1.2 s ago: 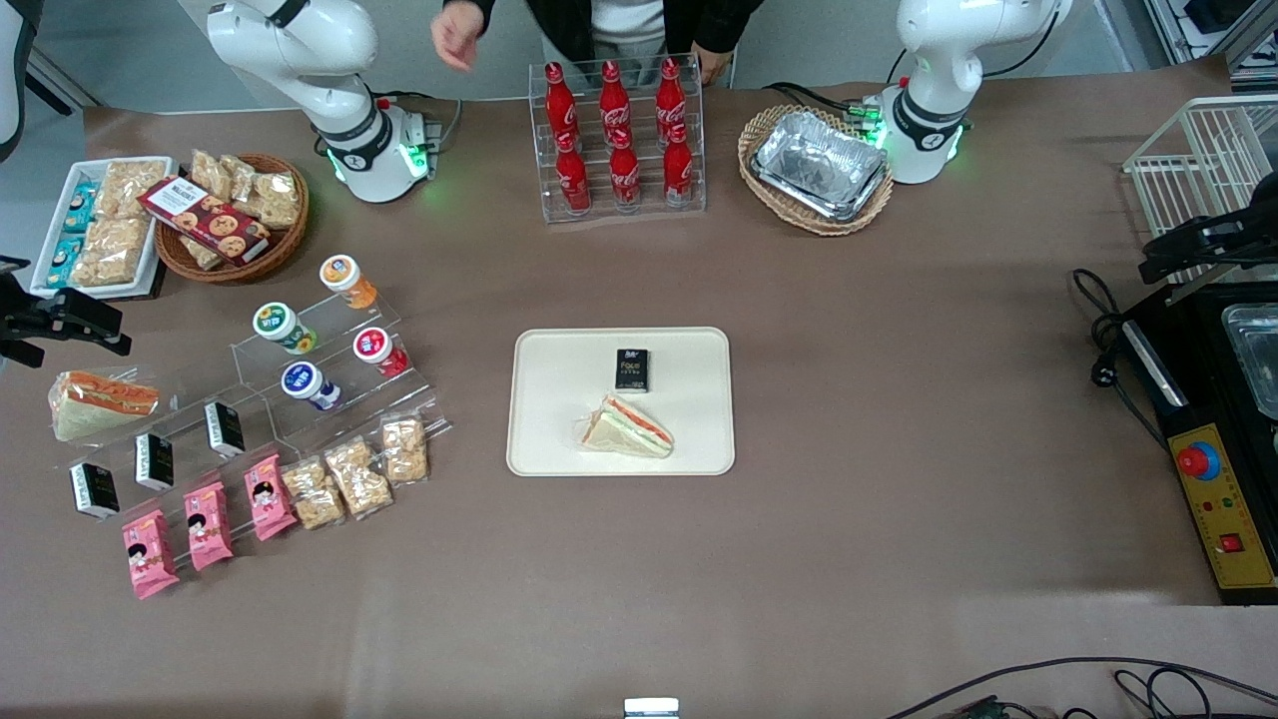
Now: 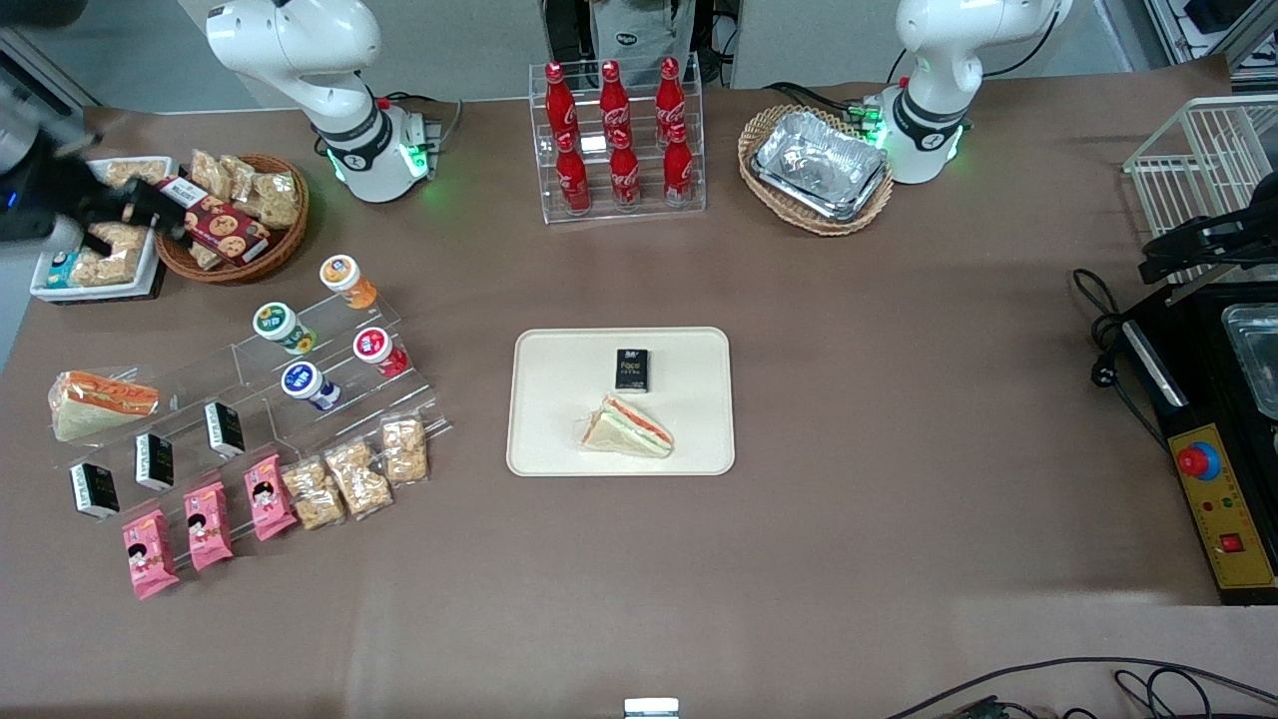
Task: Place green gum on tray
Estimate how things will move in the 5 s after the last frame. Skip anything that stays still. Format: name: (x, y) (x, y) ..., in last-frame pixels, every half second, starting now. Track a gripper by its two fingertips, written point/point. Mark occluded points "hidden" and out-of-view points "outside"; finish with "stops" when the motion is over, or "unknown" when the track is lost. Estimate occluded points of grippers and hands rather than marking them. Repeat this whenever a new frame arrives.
green-lidded gum bottle: (284, 328) (284, 328) (284, 328) (284, 328) (284, 328) (284, 328) (254, 306) (312, 299) (418, 303) (524, 307) (548, 331)
gripper: (118, 253)/(192, 245) (160, 211)/(228, 203) (230, 281)/(290, 274) (239, 314)/(296, 309) (253, 324)/(305, 320) (265, 328)/(300, 324) (240, 312)/(277, 308) (187, 243)/(232, 238) (369, 222)/(413, 223) (503, 289)/(540, 291) (527, 335)/(559, 337)

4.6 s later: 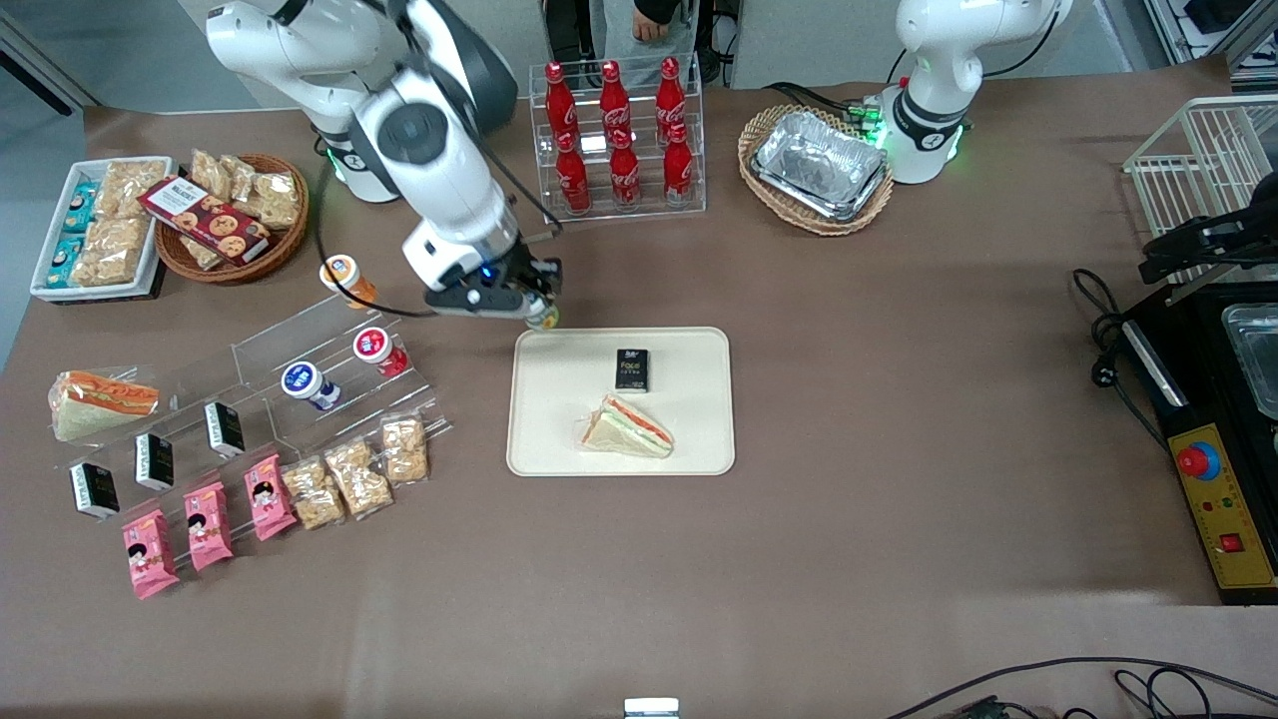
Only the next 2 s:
green-lidded gum bottle: (537, 308) (550, 335) (557, 350) stops
gripper: (512, 297)/(548, 298) (529, 339)/(561, 341) (541, 344)/(572, 347) (528, 350)/(577, 356) (430, 340)/(491, 351)

